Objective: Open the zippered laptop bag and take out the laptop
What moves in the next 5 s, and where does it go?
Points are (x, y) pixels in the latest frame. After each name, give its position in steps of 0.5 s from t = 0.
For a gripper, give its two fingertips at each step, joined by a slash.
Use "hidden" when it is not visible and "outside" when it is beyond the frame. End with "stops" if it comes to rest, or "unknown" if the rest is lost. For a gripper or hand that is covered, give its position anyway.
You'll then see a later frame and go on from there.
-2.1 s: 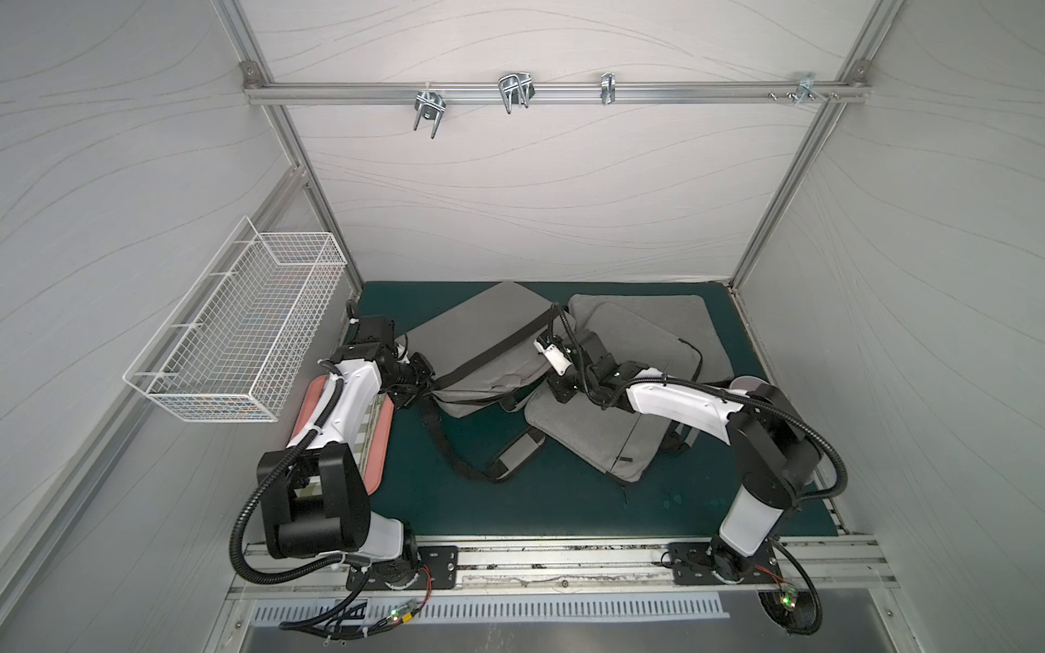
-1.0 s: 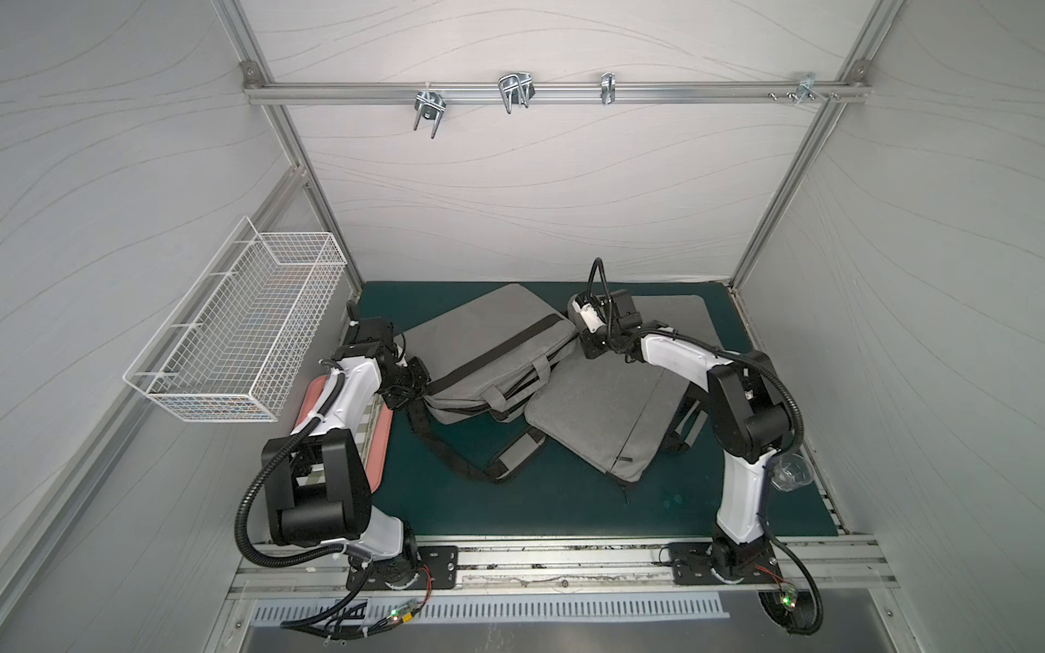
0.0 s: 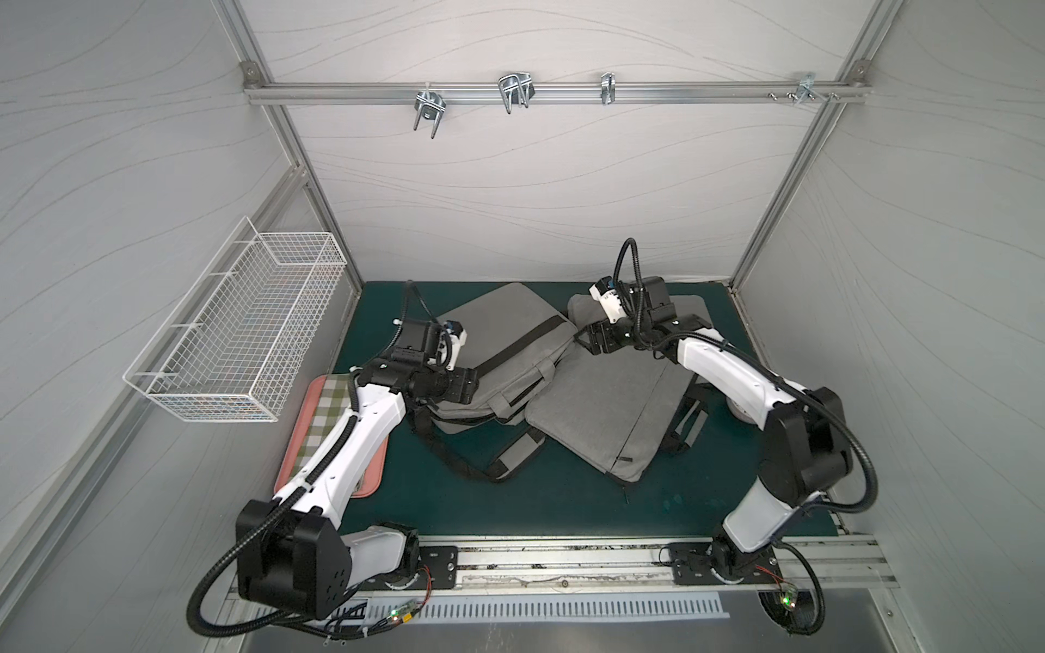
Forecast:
robot's left gripper: (449, 377)/(478, 385) (501, 376)/(520, 394) (508, 375)/(518, 387) (515, 380)/(515, 381) (507, 353)/(508, 353) (491, 326)/(491, 326) (490, 318)/(490, 318) (491, 320)/(492, 320) stops
robot's right gripper: (577, 336)/(600, 326) (580, 386)/(604, 382) (579, 394)/(603, 391) (579, 398)/(604, 395) (565, 390)/(589, 393) (533, 374)/(549, 386) (510, 363)/(520, 375) (492, 361)/(499, 372) (483, 351)/(487, 361) (484, 346)/(487, 354) (488, 337)/(490, 343)

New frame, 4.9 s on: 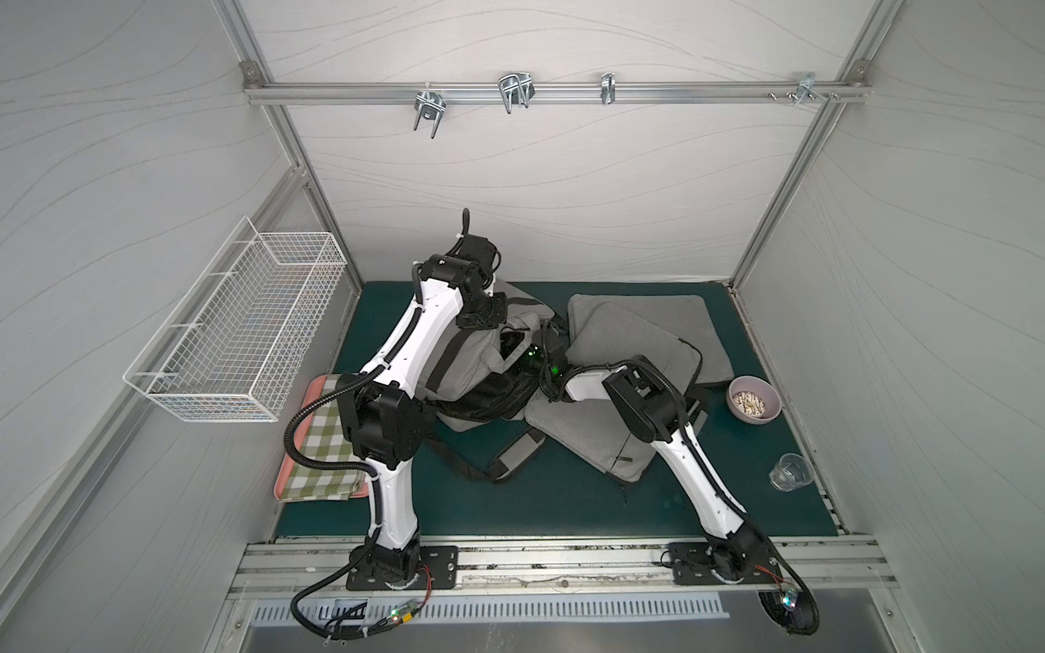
grey laptop bag with black strap: (475, 354) (475, 354) (473, 354) (470, 353) (464, 345) (464, 341) (464, 340) (462, 337) (462, 331) stops
silver laptop: hidden hidden (482, 364) (510, 375) (558, 374) (605, 368) (617, 378) (619, 383) (619, 386) stops
robot's left gripper: (498, 325)/(499, 325) (495, 325)/(495, 325) (495, 327)/(495, 327) (493, 328)/(494, 328) (489, 332)/(490, 332) (481, 352)/(506, 359) (501, 370)/(520, 391) (500, 371)/(515, 396) (495, 367)/(510, 385) (489, 368)/(495, 374) (480, 359)/(494, 377)
robot's right gripper: (488, 336)/(491, 343) (493, 341)/(494, 344) (506, 357)/(507, 359) (530, 372)/(532, 374) (583, 370)/(584, 372) (637, 364)/(638, 366) (645, 374)/(646, 376) (644, 378)/(646, 380) stops

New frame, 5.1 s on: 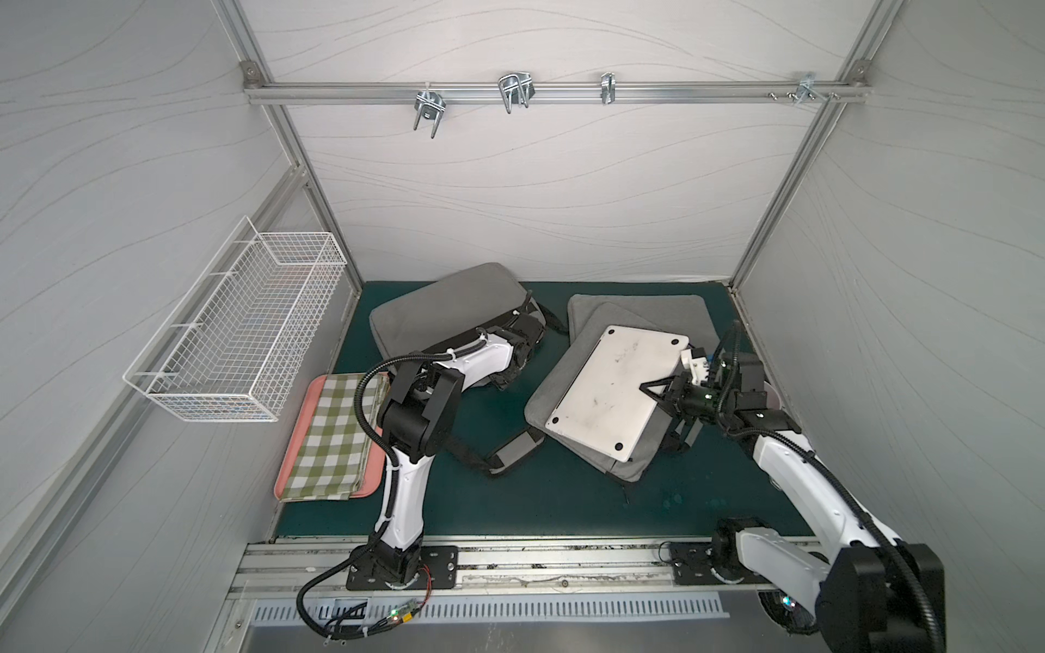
grey laptop bag with black strap: (456, 328) (456, 328) (455, 328) (452, 326) (440, 328) (414, 323) (393, 309) (379, 303) (377, 308) (383, 318) (388, 327)
robot's left gripper: (482, 357)/(496, 377) (482, 347)/(501, 376) (482, 346)/(501, 375) (475, 343)/(485, 358) (473, 340)/(475, 342) (455, 339)/(458, 340) (432, 301)/(435, 301) (399, 292)/(402, 292) (410, 299)/(413, 299) (435, 326)/(441, 327) (437, 335)/(467, 336)

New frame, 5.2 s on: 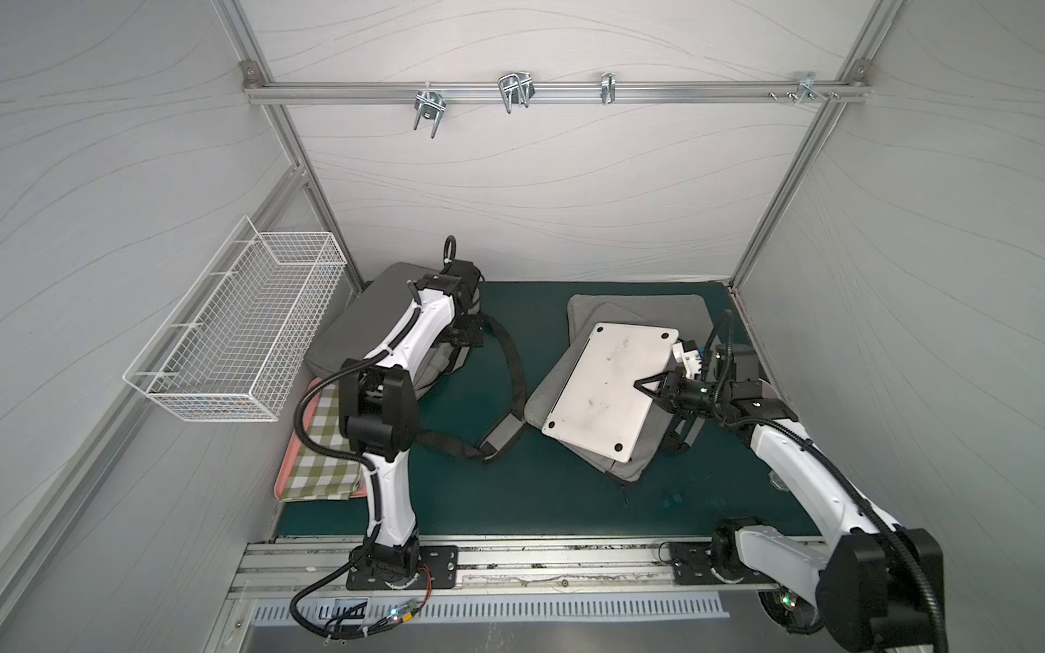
silver laptop: (611, 390) (611, 390) (611, 390) (609, 391) (590, 399) (575, 399) (560, 402) (542, 405) (534, 375) (538, 347) (542, 318)
robot's left gripper: (442, 345)/(474, 346) (474, 427)/(504, 432) (486, 431)/(509, 440) (491, 428)/(491, 429) (441, 354)/(441, 354) (390, 305)/(396, 304) (384, 336)/(412, 336) (406, 363)/(437, 355) (470, 380)/(490, 367) (499, 346)/(504, 338) (511, 313)/(510, 311)
robot's right gripper: (636, 384)/(637, 386) (635, 383)/(637, 385) (636, 382)/(637, 385) (636, 383)/(637, 385) (616, 390)/(617, 391) (605, 390)/(607, 392) (582, 391)/(585, 392) (568, 393)/(570, 395) (565, 364)/(566, 366) (574, 333)/(574, 335) (579, 315)/(579, 318)

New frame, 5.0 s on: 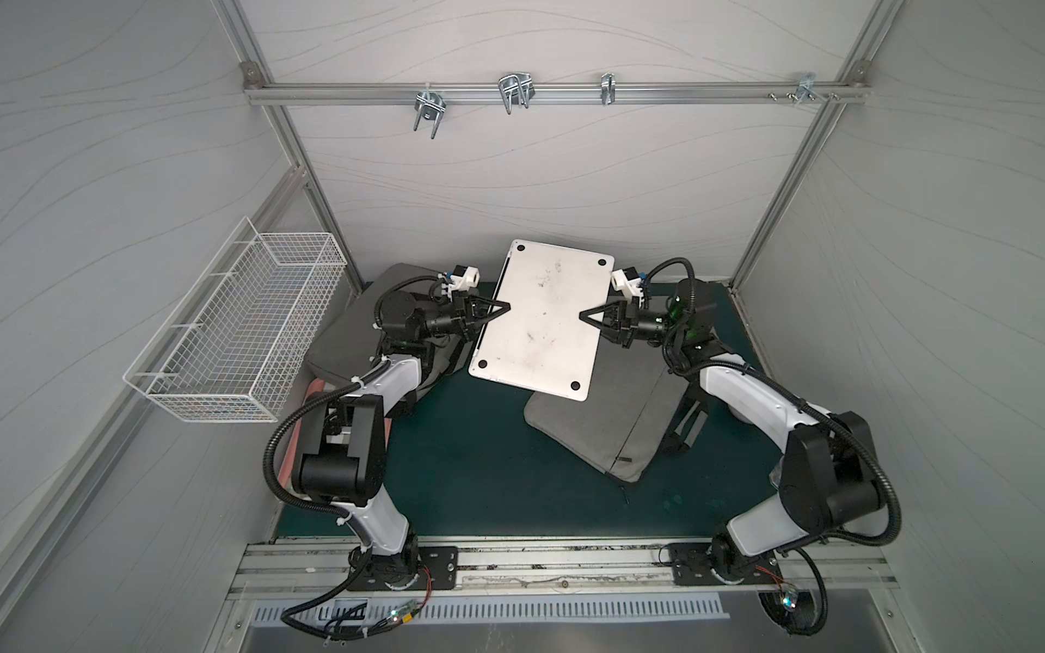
silver laptop: (542, 318) (542, 320) (543, 328) (545, 327) (546, 324) (531, 338) (513, 340) (506, 340) (513, 339) (527, 340) (551, 339)
robot's left gripper: (511, 313)/(510, 311) (510, 315)/(510, 313) (514, 327)/(515, 322) (525, 325)/(525, 323) (525, 322)/(525, 319) (508, 333)/(510, 330) (493, 336)/(496, 333) (493, 342)/(496, 339) (492, 337)/(499, 328) (491, 323)/(503, 305) (483, 335)/(495, 316)
robot's right gripper: (579, 315)/(579, 318) (579, 318)/(579, 320) (580, 321)/(580, 323) (581, 318)/(581, 320) (580, 319)/(583, 327) (607, 331)/(625, 321) (538, 407)/(553, 363) (516, 386)/(521, 371) (525, 363)/(528, 358) (545, 356)/(548, 351) (569, 341)/(573, 337)

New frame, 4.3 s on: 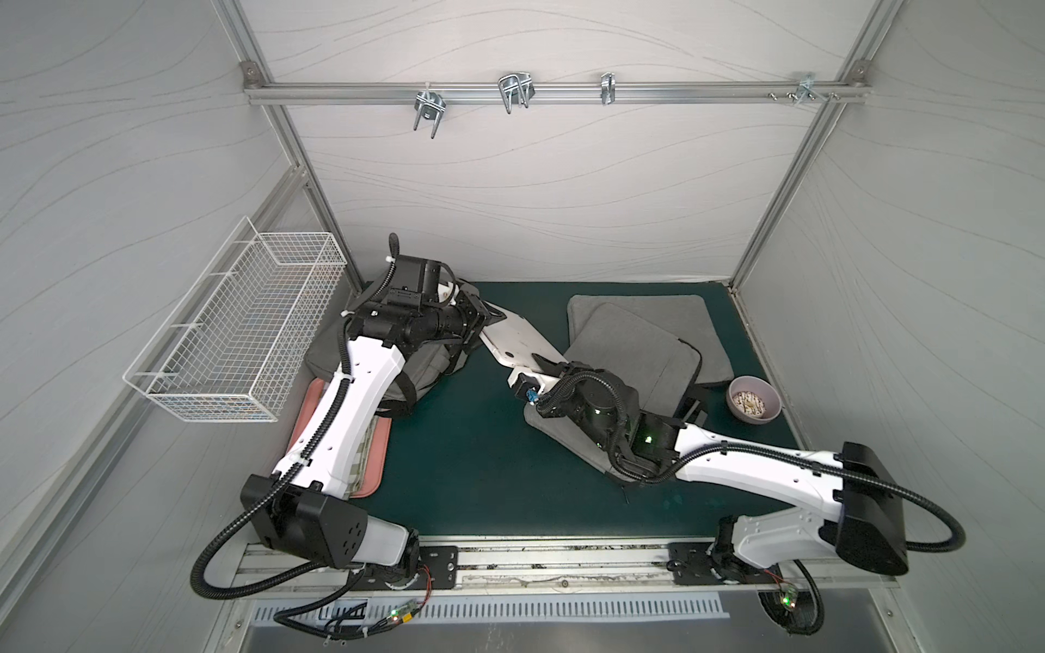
silver laptop: (518, 341) (541, 339) (564, 340) (580, 350) (574, 360) (563, 370) (554, 374) (552, 381) (540, 399) (512, 416) (482, 426)
robot's left gripper: (494, 331)/(505, 315) (485, 319)/(496, 301) (472, 323)/(489, 315) (495, 308)/(507, 328) (528, 319)/(532, 342) (535, 341)/(536, 360) (539, 356)/(539, 363) (538, 355)/(539, 359) (533, 372)/(535, 374) (487, 401)/(490, 400) (454, 409)/(457, 408)
robot's right gripper: (533, 359)/(536, 354) (557, 353)/(561, 348) (582, 331)/(586, 327) (599, 332)/(603, 329) (592, 337)/(595, 334) (585, 342)/(587, 338) (582, 340)/(582, 336) (583, 334)/(584, 331) (578, 324)/(585, 304) (588, 320)/(600, 299) (593, 339)/(605, 321)

